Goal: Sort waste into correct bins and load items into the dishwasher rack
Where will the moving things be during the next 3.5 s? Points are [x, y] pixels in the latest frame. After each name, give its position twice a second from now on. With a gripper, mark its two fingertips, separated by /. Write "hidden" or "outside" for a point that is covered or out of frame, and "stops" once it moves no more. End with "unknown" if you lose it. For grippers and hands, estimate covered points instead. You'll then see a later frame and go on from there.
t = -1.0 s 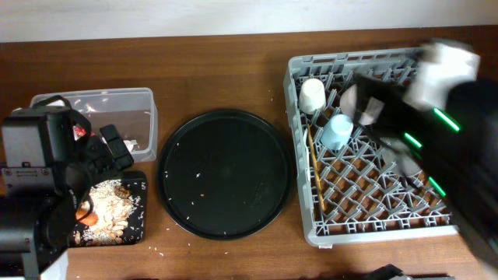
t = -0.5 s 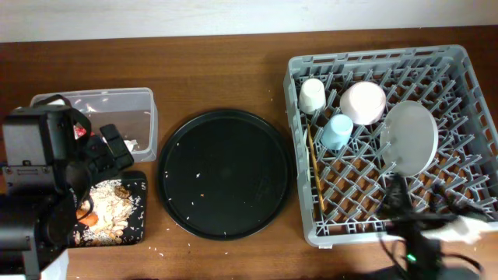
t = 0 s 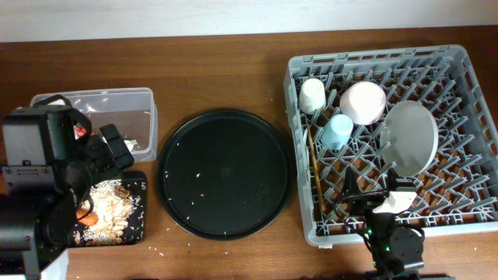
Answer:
robot's left gripper: [64, 161]/[117, 139] [64, 161]/[117, 139] [64, 161]/[117, 139] [75, 231]/[124, 210] [138, 177]/[173, 173] [128, 176]/[172, 180] [120, 180]/[162, 175] [120, 180]/[162, 175]

